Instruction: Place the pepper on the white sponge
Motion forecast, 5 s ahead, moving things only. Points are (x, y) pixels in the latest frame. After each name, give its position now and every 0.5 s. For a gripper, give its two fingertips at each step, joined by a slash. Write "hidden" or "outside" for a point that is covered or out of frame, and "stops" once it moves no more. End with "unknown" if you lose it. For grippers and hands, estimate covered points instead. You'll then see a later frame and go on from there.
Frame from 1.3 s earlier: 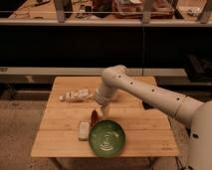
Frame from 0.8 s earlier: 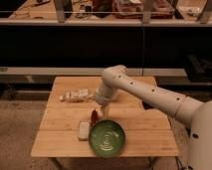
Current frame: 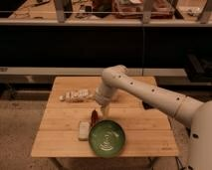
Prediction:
dark red pepper: (94, 119) (94, 119) (94, 119) (94, 119) (94, 119) (94, 119) (94, 119) (93, 120) (91, 120) (87, 120) (84, 120)
robot's right gripper: (102, 117)/(85, 102) (102, 117)/(85, 102) (103, 116)/(86, 102) (104, 110)/(84, 102) (104, 109)/(83, 103) (101, 112)/(80, 108) (100, 115)/(80, 113) (98, 117)/(82, 115) (93, 117)/(84, 116) (94, 113)/(86, 111) (89, 108)/(81, 106)

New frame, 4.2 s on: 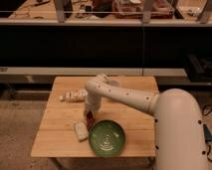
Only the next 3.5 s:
dark red pepper: (90, 121) (86, 120) (82, 120) (78, 119) (78, 129) (78, 133) (80, 135) (82, 134)
robot's right gripper: (93, 116)/(84, 115) (94, 110)/(86, 108) (86, 107)/(77, 106) (82, 113)/(73, 112) (81, 121)/(72, 121) (80, 125)/(71, 126) (82, 127)/(73, 129) (87, 126)/(73, 128)

